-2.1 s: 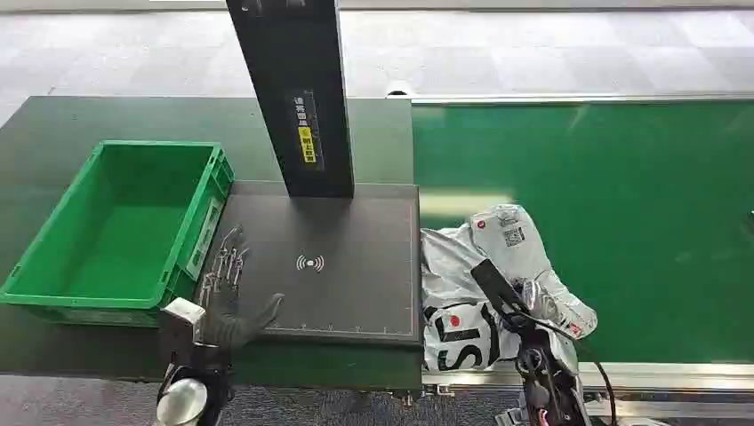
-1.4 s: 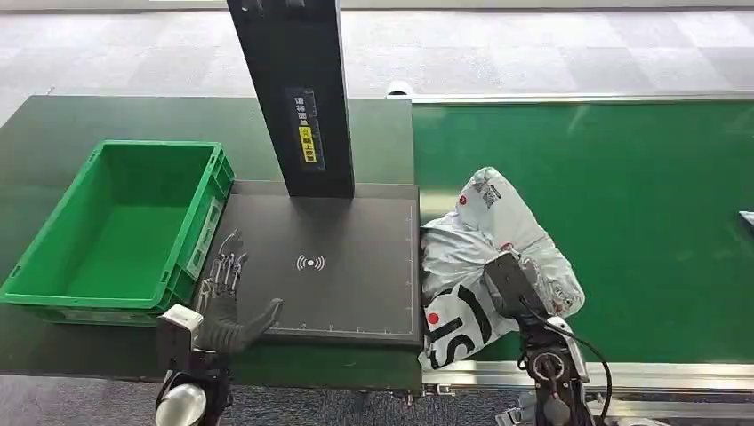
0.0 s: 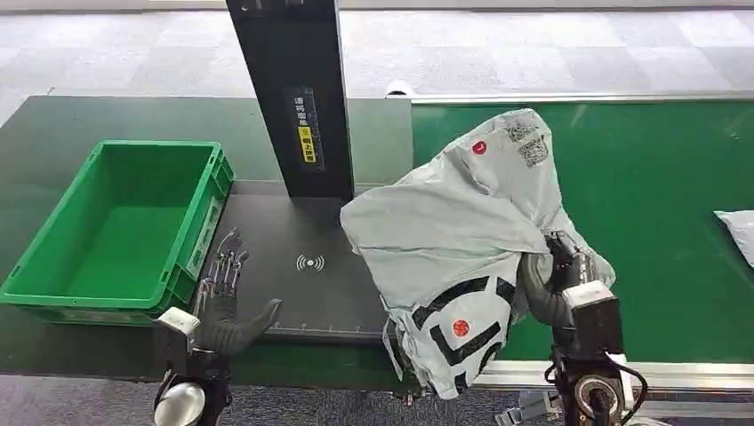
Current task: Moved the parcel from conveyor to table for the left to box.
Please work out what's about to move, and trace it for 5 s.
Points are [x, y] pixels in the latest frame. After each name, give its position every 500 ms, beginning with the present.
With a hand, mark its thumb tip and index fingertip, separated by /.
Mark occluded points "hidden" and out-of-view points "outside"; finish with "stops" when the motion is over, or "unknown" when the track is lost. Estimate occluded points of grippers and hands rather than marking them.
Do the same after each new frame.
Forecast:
white parcel bag with black logo: [470, 245] [409, 264] [336, 281] [328, 289] [325, 290] [325, 290] [325, 290] [325, 290] [326, 290] [332, 291] [337, 292]
white parcel bag with red print: [743, 238] [741, 245] [740, 252] [738, 259] [736, 266] [734, 274] [731, 279] [726, 283] [719, 286] [713, 289] [708, 293]
left robot hand: [278, 302]/[245, 253] [278, 296]/[245, 248] [278, 285]/[244, 239] [286, 279]/[256, 233] [286, 278]/[257, 232] [281, 280]/[249, 238] [272, 288]/[235, 248] [261, 296]/[223, 254] [264, 300]/[229, 257] [297, 306]/[276, 261] [331, 312]/[323, 264]
right robot hand: [527, 255]/[551, 237] [436, 251]/[453, 230] [357, 248]/[372, 229] [340, 243]/[353, 211] [346, 249]/[359, 174] [417, 206]/[418, 145] [512, 201]/[489, 165] [535, 216]/[503, 181] [520, 232]/[503, 193] [506, 242]/[515, 196] [493, 252]/[527, 200]

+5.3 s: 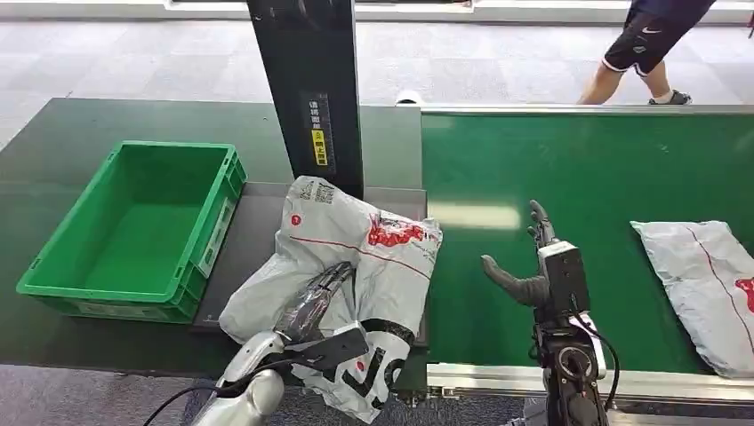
white parcel bag with black logo: [341, 293] [346, 295] [342, 295] [300, 268] [258, 249] [202, 232] [147, 216] [107, 206] [85, 213] [57, 162] [77, 209]
white parcel bag with red print: [705, 295] [696, 297] [688, 294] [682, 292] [674, 292] [664, 291] [655, 291] [646, 291] [635, 291] [626, 290] [616, 290]
left robot hand: [351, 315]/[351, 266] [360, 313]/[359, 267] [352, 313]/[344, 277] [294, 291]/[274, 269] [253, 281]/[236, 253] [214, 256]/[195, 229] [175, 232]/[154, 204] [154, 217]/[132, 191] [131, 215]/[106, 192] [85, 197]/[57, 165] [107, 200]/[66, 150]
right robot hand: [484, 258]/[534, 202] [485, 250]/[535, 194] [483, 256]/[531, 198] [478, 263]/[524, 203] [472, 257]/[517, 198] [468, 266]/[512, 207] [464, 274]/[507, 216] [461, 281]/[502, 222] [452, 278]/[490, 217] [442, 278]/[477, 215] [442, 285]/[477, 223]

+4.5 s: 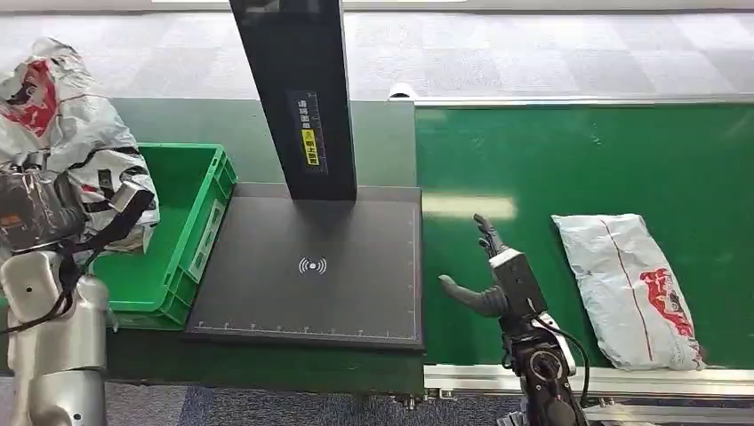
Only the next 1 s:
white parcel bag with black logo: [57, 162] [77, 209] [85, 227]
white parcel bag with red print: [626, 290] [616, 290] [606, 290]
left robot hand: [85, 197]/[57, 165] [107, 200]/[66, 150] [108, 197]/[59, 138]

